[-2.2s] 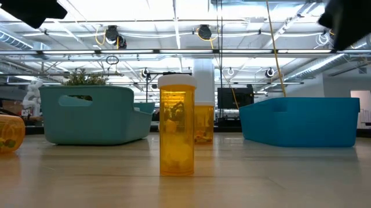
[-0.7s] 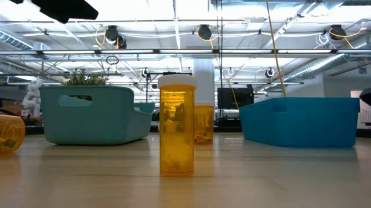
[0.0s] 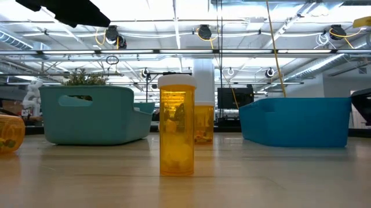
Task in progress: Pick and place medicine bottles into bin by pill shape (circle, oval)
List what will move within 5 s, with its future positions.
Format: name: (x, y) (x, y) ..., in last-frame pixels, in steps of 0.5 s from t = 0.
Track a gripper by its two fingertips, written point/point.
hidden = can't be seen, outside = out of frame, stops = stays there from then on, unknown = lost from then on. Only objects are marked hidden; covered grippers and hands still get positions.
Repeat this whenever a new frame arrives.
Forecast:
pale yellow pill bottle: hidden hidden hidden hidden hidden (339, 24) (254, 8) (225, 38) (214, 53) (215, 58) (216, 60)
robot's left gripper: (110, 22)/(99, 13) (110, 22)/(99, 13) (110, 22)/(99, 13) (110, 22)/(99, 13) (113, 11)/outside outside outside (161, 19)/(157, 4) (188, 47)/(187, 30) (203, 55)/(204, 35) (208, 62)/(208, 43)
robot's right gripper: outside outside outside outside outside (346, 19)/(327, 32) (247, 13)/(245, 19) (225, 58)/(226, 63) (222, 58)/(224, 65) (220, 64)/(221, 71) (224, 68)/(226, 75)

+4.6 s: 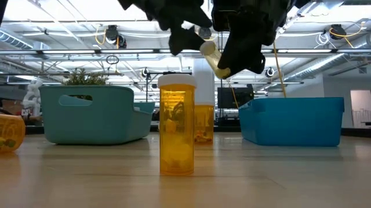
pale yellow pill bottle: (215, 60) (216, 61) (216, 61) (215, 61) (215, 61) (210, 63) (185, 61) (149, 66) (129, 80) hidden hidden
robot's left gripper: (208, 52)/(208, 31) (208, 60)/(208, 41) (210, 57)/(210, 44) (210, 59)/(210, 45) (210, 56)/(210, 48) (207, 57)/(207, 49) (182, 65)/(181, 59) (150, 49)/(149, 44) (127, 85)/(126, 84) (127, 99)/(126, 99) (124, 107)/(123, 108)
robot's right gripper: (222, 66)/(223, 73) (224, 68)/(226, 75) (223, 69)/(224, 75) (222, 68)/(224, 75) (222, 69)/(224, 75) (219, 69)/(221, 77) (231, 59)/(232, 73) (244, 35)/(240, 50) (241, 28)/(236, 44) (236, 22)/(232, 39) (236, 22)/(232, 39)

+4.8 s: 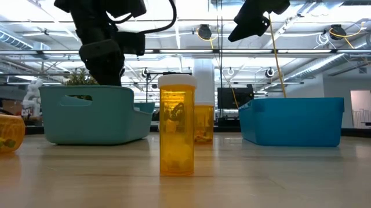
robot's left gripper: (123, 105)/(123, 106) (123, 108)/(123, 108) (125, 107)/(124, 107) (131, 85)/(129, 84) (116, 45)/(112, 40) outside outside outside outside outside outside
robot's right gripper: (236, 22)/(232, 39) (236, 22)/(232, 39) (236, 22)/(232, 39) outside/(222, 25) (252, 30)/(233, 61) (242, 120)/(220, 128) (236, 133)/(215, 133) (217, 170)/(203, 161) (197, 190)/(190, 176) (195, 189)/(192, 180) (189, 159)/(187, 157)

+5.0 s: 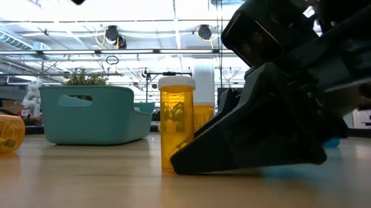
tall amber pill bottle: (177, 124) (182, 95) (186, 65) (190, 55) (192, 55) (191, 55) (190, 56) (173, 53) (143, 55) (106, 65) hidden
robot's left gripper: outside (132, 2)/outside (163, 13)/outside (179, 55)/(176, 34) (191, 48)/(189, 30) (194, 51)/(194, 37) (193, 50)/(193, 40) (182, 49)/(180, 39) (144, 38)/(141, 30) (113, 59)/(110, 56) (97, 94)/(95, 95)
robot's right gripper: (189, 159)/(187, 157) (187, 76)/(189, 83) (188, 56)/(188, 65) (198, 68)/(198, 76) (199, 70)/(199, 77) (199, 69)/(199, 77) (199, 70)/(199, 77) (210, 51)/(208, 71) (248, 10)/(233, 42) stops

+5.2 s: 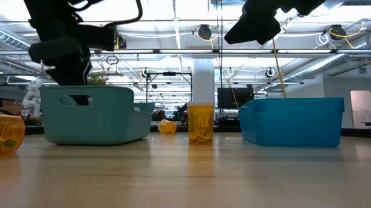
robot's left gripper: (90, 106)/(88, 108) (95, 111)/(93, 112) (94, 112)/(93, 114) (92, 113)/(90, 114) (91, 114)/(89, 115) (91, 114)/(86, 116) (98, 88)/(94, 89) (61, 21)/(45, 4) outside outside outside
robot's right gripper: (248, 8)/(231, 37) (239, 15)/(226, 41) (232, 0)/(220, 31) outside/(219, 30) outside/(219, 30) outside/(220, 21) outside/(221, 22) outside/(221, 22) outside/(208, 22) outside/(206, 19) outside/(206, 20)

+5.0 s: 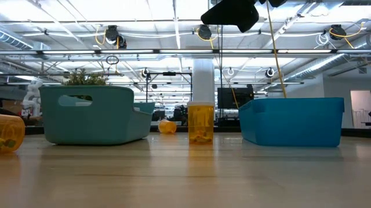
wide amber pill bottle: (3, 133) (3, 133) (1, 124) (18, 67) (99, 9) (145, 9) (157, 3) (159, 0) hidden hidden hidden
robot's left gripper: outside outside outside outside (109, 18)/outside (149, 23)/(144, 0) (151, 14)/outside (156, 7)/outside outside outside outside
robot's right gripper: outside/(206, 20) outside/(207, 20) outside/(207, 20) outside/(185, 10) outside outside/(178, 11) outside/(177, 7) outside/(176, 1) outside outside outside

